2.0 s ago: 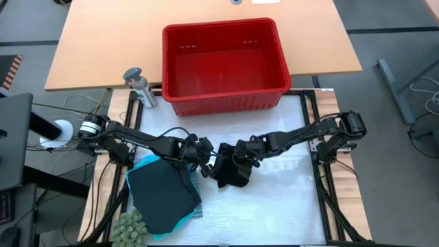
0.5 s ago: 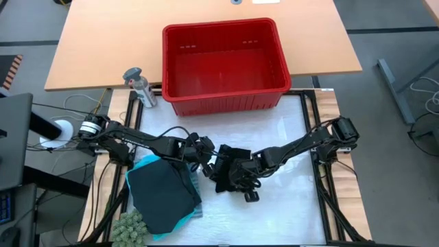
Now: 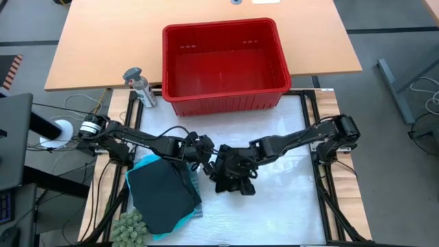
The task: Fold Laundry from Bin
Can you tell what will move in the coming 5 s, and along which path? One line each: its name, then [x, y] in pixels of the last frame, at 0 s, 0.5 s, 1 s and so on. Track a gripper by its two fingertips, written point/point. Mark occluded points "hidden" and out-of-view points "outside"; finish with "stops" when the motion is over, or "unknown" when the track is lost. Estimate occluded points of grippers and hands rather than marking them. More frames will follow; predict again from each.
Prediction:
left gripper: [225, 153]/[224, 156] [225, 153]/[224, 156] [213, 143]/[215, 149] [200, 133]/[206, 141] [188, 123]/[197, 133] [187, 122]/[195, 131] [186, 122]/[193, 130] stops
right gripper: [219, 171]/[221, 175] [221, 172]/[223, 175] [224, 171]/[226, 174] [227, 170]/[229, 173] [230, 169]/[233, 172] [229, 166]/[233, 168] [230, 164]/[233, 166] [231, 159]/[235, 161] [232, 150]/[236, 151] [230, 156]/[233, 158] [226, 171]/[229, 174]

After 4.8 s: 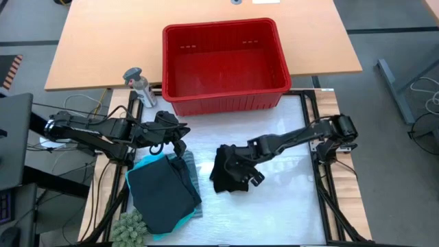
black folded garment: [230, 169] [230, 169] [229, 169] [227, 172] [225, 176] stops
left gripper: [187, 123]/[191, 129] [187, 123]/[190, 129] [187, 123]/[190, 128] [191, 129]/[194, 132] [196, 138]/[198, 139] [191, 147]/[193, 148] [189, 138]/[191, 140] [191, 138]/[193, 140] stops
right gripper: [227, 170]/[230, 173] [224, 172]/[227, 175] [221, 174]/[224, 177] [222, 173]/[225, 176] [225, 170]/[229, 172] [228, 161]/[232, 163] stops

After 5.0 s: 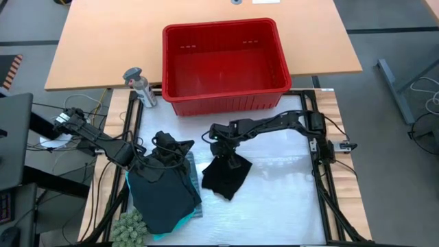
black folded garment: [226, 176] [228, 162] [235, 152] [240, 145] stops
left gripper: [193, 141]/[195, 142] [193, 145]/[195, 146] [206, 151]/[208, 153] [227, 140]/[226, 145] [225, 141]/[226, 148] [223, 142]/[226, 150] [219, 144]/[224, 150] [217, 145]/[221, 150] stops
right gripper: [227, 159]/[230, 160] [231, 145]/[235, 145] [241, 135]/[245, 136] [247, 128]/[250, 129] [247, 127]/[251, 128] [248, 126]/[252, 127] [245, 130]/[249, 131] [241, 134]/[246, 136] [241, 136]/[246, 137] stops

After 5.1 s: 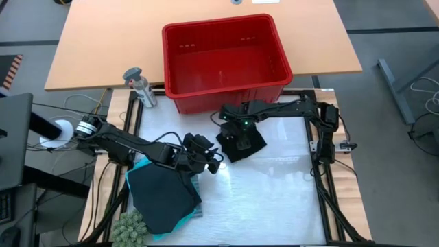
left gripper: [214, 144]/[219, 148] [236, 142]/[237, 147] [235, 134]/[239, 137] [234, 137]/[238, 137] [233, 140]/[237, 138] [233, 142]/[238, 140] stops
right gripper: [239, 139]/[244, 139] [252, 126]/[257, 127] [286, 114]/[287, 124] [306, 114]/[305, 123] [323, 113]/[320, 122] [323, 114]/[321, 122] [323, 115]/[321, 122] [323, 115]/[321, 122] [324, 116]/[322, 124] stops

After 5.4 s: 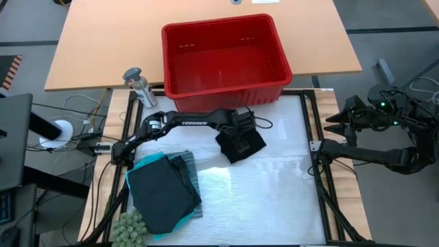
left gripper: [237, 142]/[241, 140] [237, 138]/[242, 136] [237, 134]/[242, 132] [235, 132]/[240, 131] [231, 138]/[236, 136] [229, 137]/[234, 135] [229, 138]/[232, 136] [229, 140]/[232, 138] [228, 140]/[231, 139] [227, 140]/[230, 141] [225, 141]/[229, 142]
right gripper: [324, 119]/[323, 128] [325, 120]/[323, 129] [325, 120]/[324, 129] [325, 120]/[324, 129] [325, 120]/[324, 129] [316, 126]/[316, 135] [298, 128]/[299, 137] [267, 125]/[266, 134] [257, 124]/[257, 131] [252, 124]/[254, 128] [249, 123]/[252, 126]

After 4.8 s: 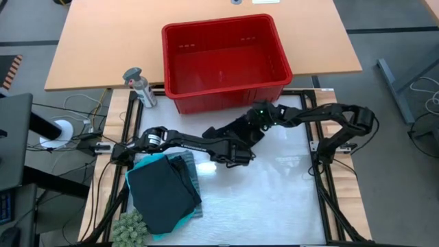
left gripper: [226, 141]/[230, 142] [224, 141]/[228, 143] [223, 142]/[228, 145] [228, 140]/[234, 143] [238, 137]/[240, 142] [242, 133]/[243, 140] [243, 133]/[243, 140] [242, 134]/[243, 140] [240, 133]/[240, 139] stops

